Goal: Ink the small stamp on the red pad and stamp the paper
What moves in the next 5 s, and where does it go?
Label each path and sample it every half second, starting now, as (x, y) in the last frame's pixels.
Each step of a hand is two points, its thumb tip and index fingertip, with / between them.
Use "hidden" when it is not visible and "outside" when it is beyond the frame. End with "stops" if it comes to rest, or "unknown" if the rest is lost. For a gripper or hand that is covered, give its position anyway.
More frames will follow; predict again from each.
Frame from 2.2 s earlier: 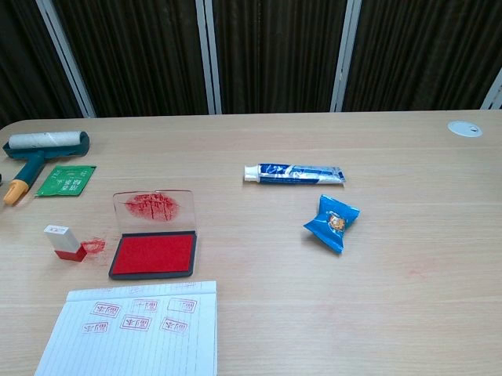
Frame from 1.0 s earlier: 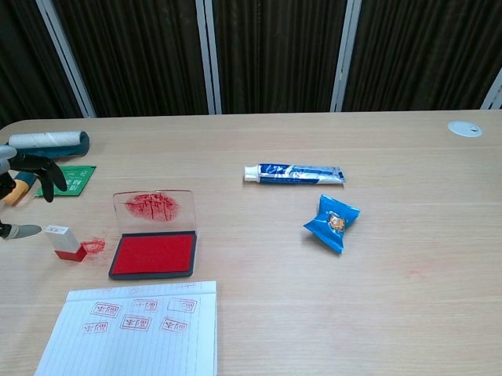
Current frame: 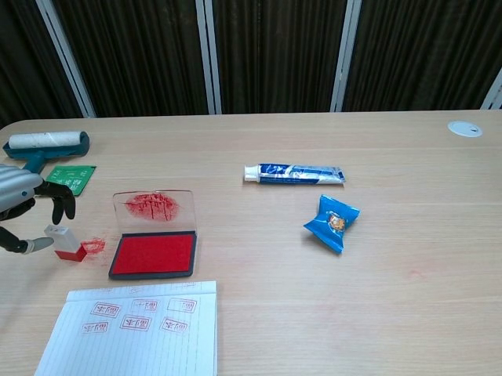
small white stamp with red base: (66, 243) (66, 243) (66, 243) (71, 237) (110, 217) (144, 231) (144, 239) (143, 240) (141, 240) (136, 244) (129, 254)
silver and black robot hand: (53, 240)/(56, 223) (56, 241)/(59, 226) (58, 240)/(60, 230) (64, 235)/(64, 225) (102, 213)/(103, 203) (139, 227)/(137, 217) (141, 236)/(138, 225) (141, 240)/(139, 228) (140, 240)/(137, 227) (133, 244)/(132, 230) (124, 254)/(125, 238)

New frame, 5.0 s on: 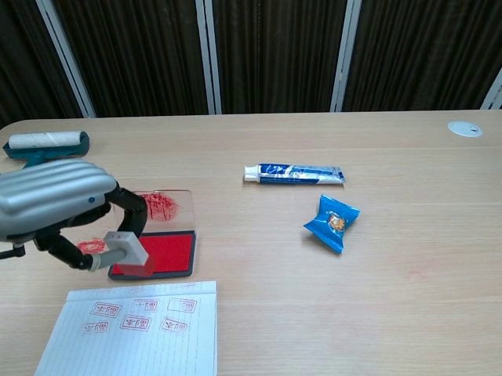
small white stamp with red base: (129, 254) (155, 310) (167, 333) (166, 339) (166, 341) (166, 342) (166, 342) (154, 319) (137, 303) (113, 327) (117, 333)
silver and black robot hand: (124, 254)/(125, 238) (148, 313)/(152, 293) (161, 337)/(162, 314) (160, 343)/(161, 320) (161, 346)/(162, 323) (162, 347)/(163, 324) (162, 348)/(163, 324) (150, 325)/(153, 302) (132, 309)/(136, 287) (107, 333)/(111, 311) (112, 338)/(116, 316)

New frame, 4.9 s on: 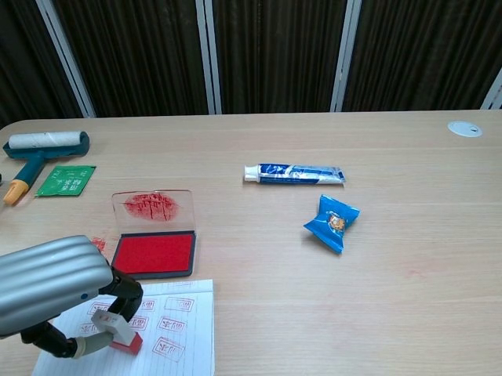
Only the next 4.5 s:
small white stamp with red base: (117, 331) (120, 338) (120, 338) (120, 321) (102, 245) (62, 231) (52, 244) (56, 250) stops
silver and black robot hand: (111, 337)/(115, 315) (116, 345)/(120, 321) (118, 348)/(122, 323) (119, 330)/(123, 306) (102, 252)/(104, 230) (64, 237)/(65, 218) (54, 248)/(54, 231) (57, 254)/(59, 238) (53, 266)/(60, 240) (47, 278)/(60, 238)

